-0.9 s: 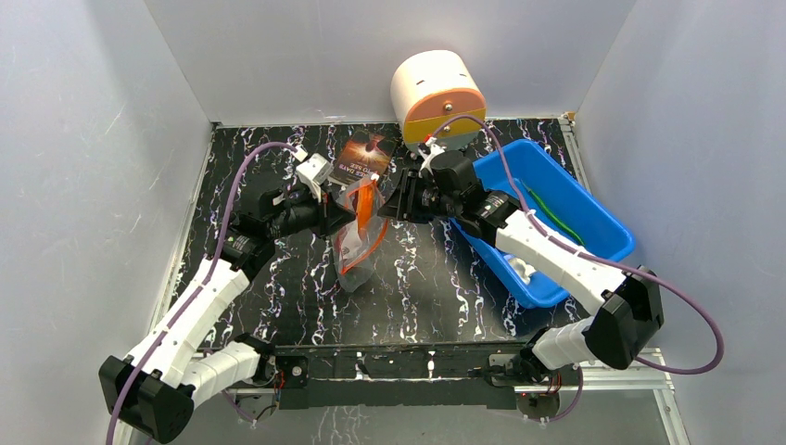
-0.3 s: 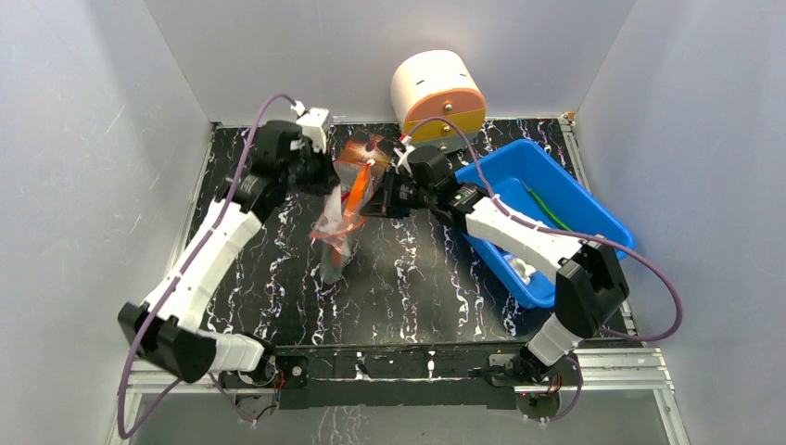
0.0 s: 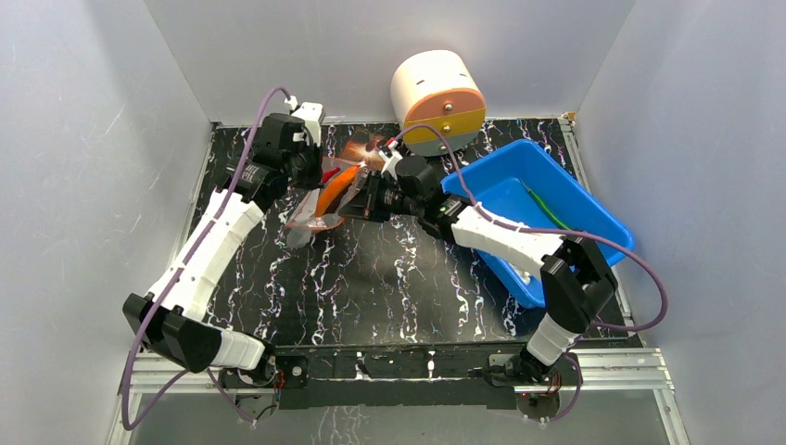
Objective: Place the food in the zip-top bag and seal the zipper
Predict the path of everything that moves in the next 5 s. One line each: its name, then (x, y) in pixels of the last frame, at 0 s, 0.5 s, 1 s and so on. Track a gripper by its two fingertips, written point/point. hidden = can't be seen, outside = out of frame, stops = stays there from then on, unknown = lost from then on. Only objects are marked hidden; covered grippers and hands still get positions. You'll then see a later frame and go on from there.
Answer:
clear zip-top bag with orange zipper: (324, 202) (330, 223) (333, 237) (335, 241) (336, 244) stops
green chili pepper: (549, 210) (549, 210) (549, 210) hidden hidden (549, 210) (549, 212) (546, 215) (537, 219) (530, 220) (528, 202)
long orange food slice: (336, 191) (349, 208) (356, 221) (356, 229) (355, 236) (354, 241) stops
orange fried nugget: hidden hidden hidden hidden hidden (560, 250) (560, 250) (557, 251) (545, 255) stops
robot's left gripper: (323, 175)/(323, 175) (343, 226)/(343, 226) (349, 230)/(349, 230) (347, 233)/(347, 233) (347, 233)/(347, 233) (346, 233)/(346, 233) stops
robot's right gripper: (340, 213)/(340, 213) (363, 232)/(373, 232) (405, 188)/(422, 185) (488, 166)/(508, 162) (520, 182)/(530, 179) (531, 194)/(540, 192) (531, 199)/(541, 197) (530, 199)/(537, 198) (523, 198)/(525, 198) (520, 196)/(522, 196) (517, 167)/(519, 166)

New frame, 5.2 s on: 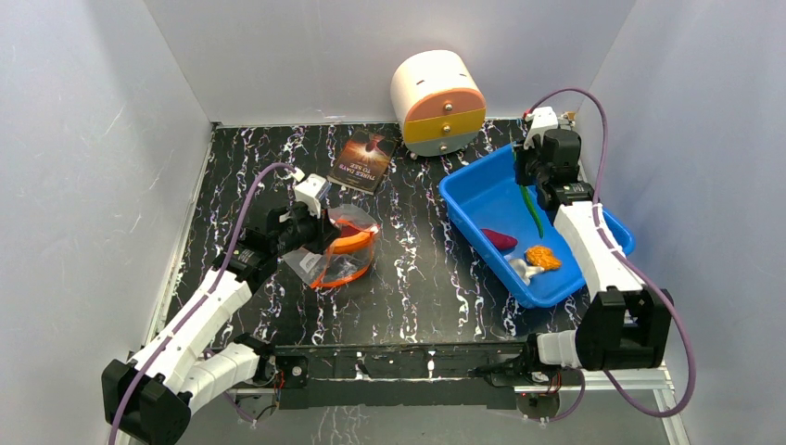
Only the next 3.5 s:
clear zip-top bag with orange zipper: (335, 247) (335, 247) (338, 251) (347, 255) (350, 260) (349, 261) (353, 263) (357, 266)
green chili pepper: (527, 194) (507, 191) (447, 194) (418, 230) (370, 284) (343, 284) (349, 281) (356, 278)
long orange food slice: (349, 243) (349, 243) (352, 248) (360, 254) (365, 257) (362, 257) (362, 261) (361, 266)
robot's left gripper: (341, 230)/(341, 230) (342, 230)/(342, 230) (345, 231)/(345, 231) (354, 234)/(354, 234) (355, 237)/(355, 237) (355, 239)/(355, 239) stops
robot's right gripper: (516, 164)/(518, 164) (489, 164)/(491, 163) (429, 184)/(431, 182) (397, 247)/(396, 244) (361, 312)/(359, 309) (333, 296)/(331, 294) (351, 287)/(350, 285) (361, 273)/(360, 270)

